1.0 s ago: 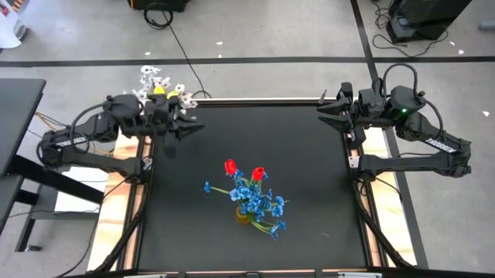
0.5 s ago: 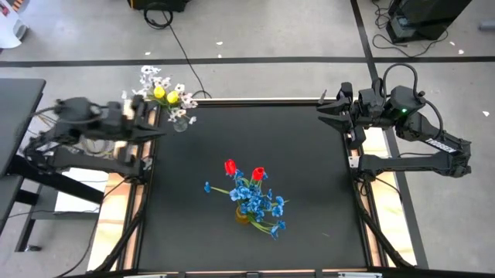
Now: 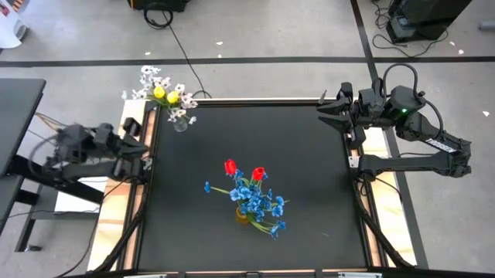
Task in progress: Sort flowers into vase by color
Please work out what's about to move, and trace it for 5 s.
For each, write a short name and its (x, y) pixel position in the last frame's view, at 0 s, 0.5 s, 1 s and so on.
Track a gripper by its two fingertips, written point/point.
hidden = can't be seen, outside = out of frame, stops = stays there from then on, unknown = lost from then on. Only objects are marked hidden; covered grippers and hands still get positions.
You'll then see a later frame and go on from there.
robot's left gripper: (149, 148)/(149, 149) (170, 171)/(169, 171) (185, 167)/(185, 168) (191, 162)/(190, 169) (192, 160)/(191, 164) (193, 157)/(193, 158) stops
robot's right gripper: (319, 116)/(317, 109) (319, 116)/(318, 108) (319, 116)/(318, 108) (319, 116)/(318, 108) (319, 116)/(318, 108) (319, 116)/(318, 108) (319, 116)/(318, 108) (319, 117)/(317, 109) (303, 139)/(302, 132) (314, 141)/(314, 133) (313, 152)/(313, 145)

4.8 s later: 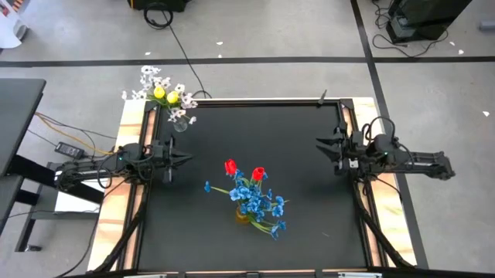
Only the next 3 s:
robot's right gripper: (317, 144)/(317, 138) (310, 154)/(310, 147) stops

